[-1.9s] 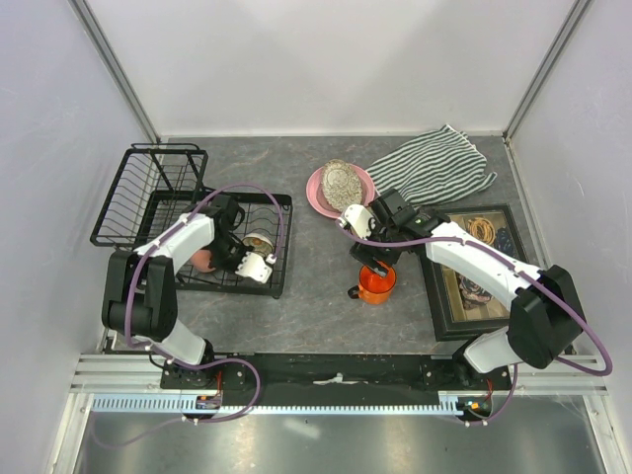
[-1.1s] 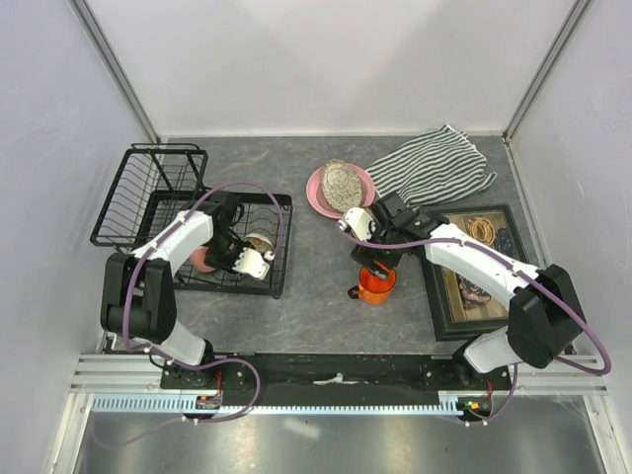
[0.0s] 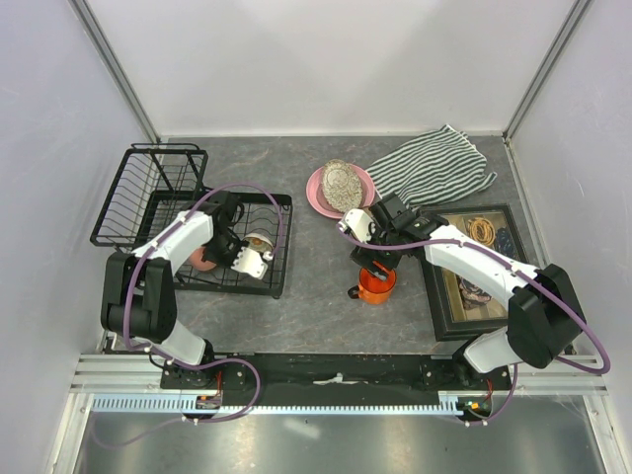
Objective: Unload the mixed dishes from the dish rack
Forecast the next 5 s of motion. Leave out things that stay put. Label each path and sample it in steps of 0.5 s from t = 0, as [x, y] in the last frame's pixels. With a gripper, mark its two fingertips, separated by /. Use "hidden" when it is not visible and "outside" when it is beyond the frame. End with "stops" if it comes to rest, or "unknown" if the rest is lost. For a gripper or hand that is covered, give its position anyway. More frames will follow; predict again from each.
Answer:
pink mug: [205, 258] [211, 254] [218, 247] [231, 244] [251, 238] [274, 226] [291, 213] [297, 203] [300, 202] [301, 204] [301, 208]
robot's left gripper: [222, 261]/[220, 265] [232, 256]/[230, 260] [240, 251]/[238, 256] [256, 241]/[254, 246] [275, 236]/[274, 241] [297, 214]/[297, 220] [309, 199]/[309, 204] [313, 184]/[314, 189] stops
robot's right gripper: [371, 275]/[383, 254] [370, 276]/[382, 254] [370, 276]/[382, 254] [365, 270]/[378, 247] [358, 257]/[370, 233] [336, 220]/[352, 197] [327, 196]/[341, 177] [321, 205]/[332, 187] [312, 206]/[317, 191] [307, 207]/[309, 201] [308, 204]/[308, 203]

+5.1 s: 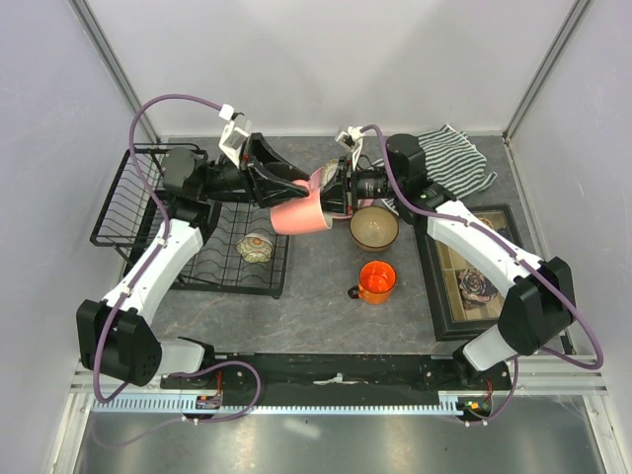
pink mug: [301, 208] [315, 209] [334, 223] [331, 249] [327, 263] [325, 267] [322, 272] stops
robot's left gripper: [308, 177]/[307, 192] [284, 152]/[289, 178] [249, 157]/[265, 179] [236, 167]/[257, 187] [224, 166]/[249, 184] [224, 166]/[248, 184] [224, 167]/[248, 185] [223, 168]/[247, 186] [222, 169]/[246, 187] [222, 169]/[245, 189] [224, 185]/[243, 210]
robot's right gripper: [309, 208]/[309, 206] [321, 206]/[322, 205] [348, 215]/[350, 213] [343, 236]/[344, 234] [340, 257]/[341, 255] [340, 260]/[341, 258] [333, 261]/[334, 259] [333, 263]/[333, 261] [335, 265]/[336, 263] [333, 271]/[337, 262] [326, 259]/[333, 243]

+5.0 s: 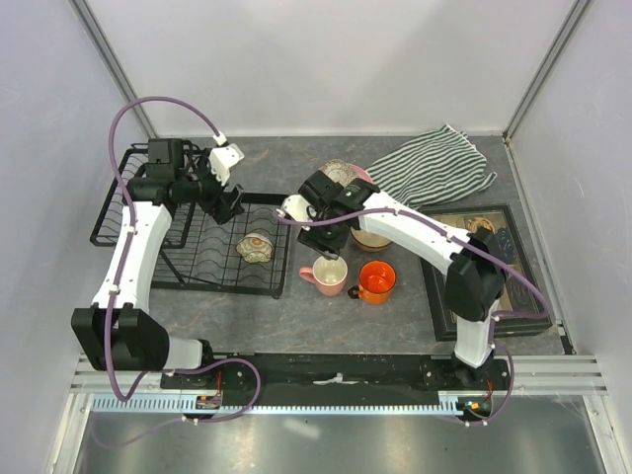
robot's left gripper: [224, 185]/[243, 210] [245, 215]/[260, 243] [241, 220]/[253, 250] [241, 213]/[252, 243] [244, 220]/[253, 244] [247, 226]/[252, 238] [248, 233]/[250, 237] [243, 233]/[245, 236] [242, 232]/[244, 235] [244, 227]/[245, 230] [244, 204]/[247, 207]
robot's right gripper: [326, 259]/[333, 243] [329, 246]/[337, 228] [338, 241]/[347, 223] [339, 245]/[349, 227] [340, 247]/[349, 229] [341, 249]/[351, 231] [343, 250]/[352, 233] [343, 251]/[353, 233] [343, 251]/[353, 233] [344, 251]/[354, 234] [347, 243]/[358, 225]

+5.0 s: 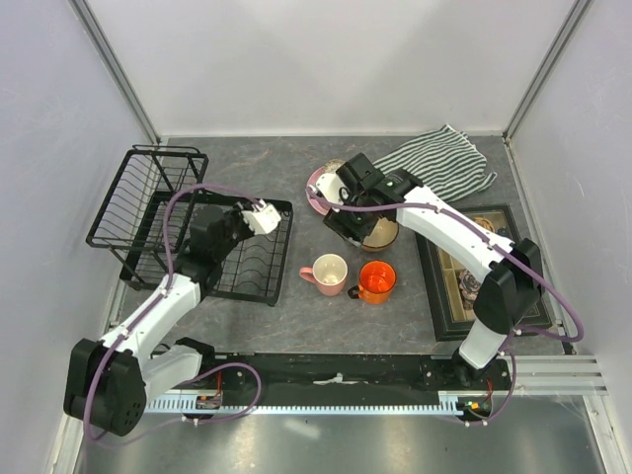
small floral patterned bowl: hidden [269, 220] [280, 209] [287, 203] [288, 202] [297, 201] [331, 195] [365, 204] [368, 219] [370, 227] [371, 229]
robot's left gripper: [243, 206]/[246, 209] [256, 206]/[259, 208] [269, 199]/[273, 201] [274, 194]/[278, 196] [275, 195]/[278, 197] [266, 190]/[290, 203] [264, 189]/[291, 208] [263, 199]/[286, 223] [264, 202]/[286, 227] stops
robot's right gripper: [347, 244]/[358, 227] [338, 223]/[351, 207] [307, 203]/[321, 188] [301, 203]/[315, 190] [302, 200]/[306, 197] [311, 196]/[312, 196] [350, 186]/[350, 186] [382, 200]/[382, 200] [384, 216]/[384, 216] [385, 224]/[385, 223] [383, 226]/[387, 223]

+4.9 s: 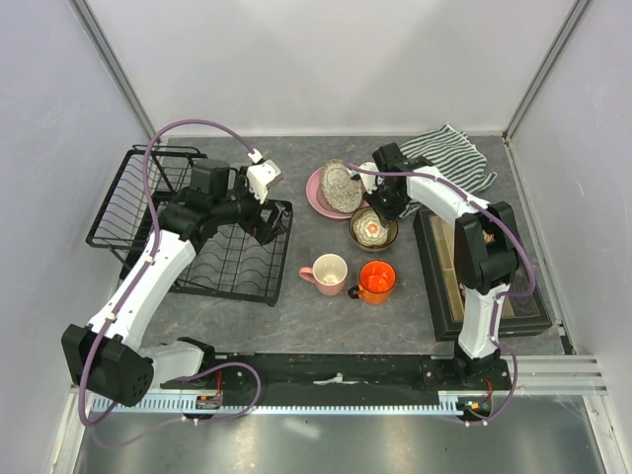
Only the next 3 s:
robot's left gripper: [265, 204]/[286, 229] [264, 205]/[286, 230] [264, 205]/[286, 230] [259, 198]/[283, 223] [238, 168]/[270, 185] [209, 125]/[249, 138] [187, 126]/[228, 133]
robot's right gripper: [383, 226]/[386, 223] [382, 227]/[389, 221] [380, 227]/[391, 218] [378, 204]/[396, 190] [390, 161]/[424, 143] [423, 136]/[463, 129] [440, 130]/[481, 129]

